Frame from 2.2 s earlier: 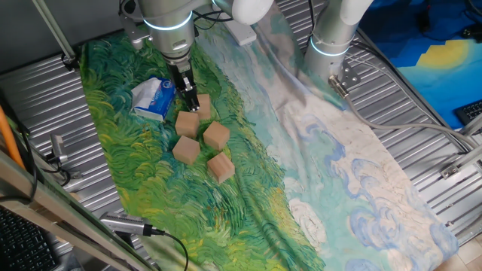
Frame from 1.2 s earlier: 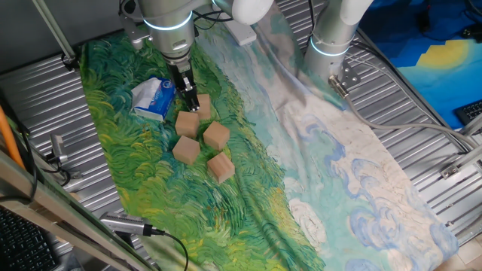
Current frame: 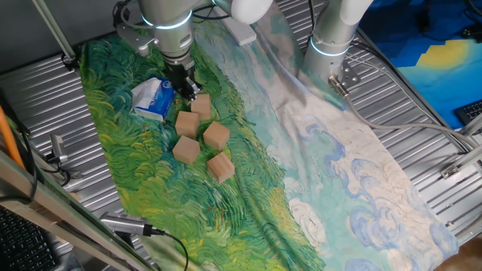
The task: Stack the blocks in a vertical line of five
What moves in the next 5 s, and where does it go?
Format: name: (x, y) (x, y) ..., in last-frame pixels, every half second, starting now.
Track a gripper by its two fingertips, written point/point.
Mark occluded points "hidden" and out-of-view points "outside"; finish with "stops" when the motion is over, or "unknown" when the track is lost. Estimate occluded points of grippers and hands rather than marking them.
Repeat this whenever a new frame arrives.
gripper: (189, 102)/(184, 98) (186, 102)/(186, 102) (185, 115)/(185, 115) (187, 119)/(186, 118) (188, 120)/(184, 117) (186, 129)/(182, 125) (183, 137)/(179, 134) (185, 142)/(179, 137) (191, 146)/(178, 138) (194, 149)/(180, 139) (196, 151)/(179, 139)

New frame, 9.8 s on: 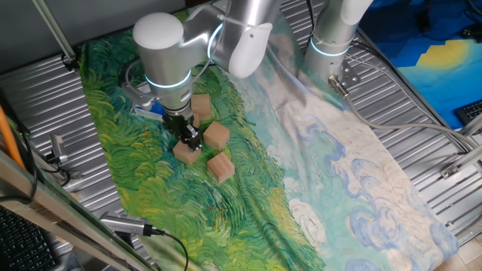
wooden cube block: (186, 151) (186, 151) (186, 151) (186, 151) (185, 151) (185, 150) (184, 144) (184, 139) (184, 133) stops
gripper: (193, 149)/(179, 138) (192, 149)/(179, 138) (194, 148)/(179, 137) (195, 152)/(178, 138) (195, 155)/(178, 140) (193, 152)/(180, 141) (192, 147)/(180, 135) (192, 141)/(180, 128) (193, 134)/(181, 121) stops

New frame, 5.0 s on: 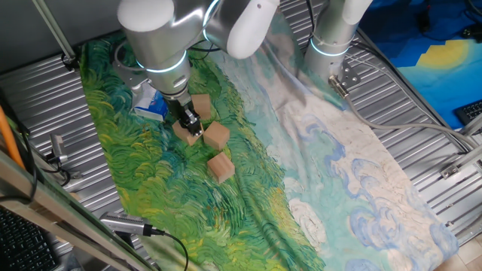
wooden cube block: (186, 131) (187, 131) (189, 134) (200, 140) (208, 148) (214, 155) (217, 157) (218, 158) stops
gripper: (194, 133)/(182, 120) (195, 132)/(182, 120) (196, 133)/(183, 121) (208, 140)/(196, 126) (214, 150)/(204, 135) (221, 160)/(212, 145) (223, 162)/(213, 146) stops

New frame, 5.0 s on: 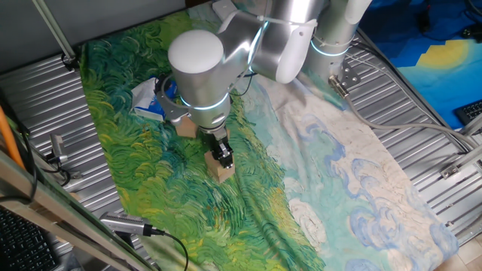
gripper: (225, 164)/(215, 150) (226, 166)/(213, 148) (228, 165)/(214, 145) (229, 162)/(214, 142) (221, 150)/(205, 131) (203, 139)/(187, 121) (195, 128)/(178, 113) (194, 127)/(176, 114) (197, 125)/(176, 115) (200, 123)/(178, 116) (203, 126)/(181, 118)

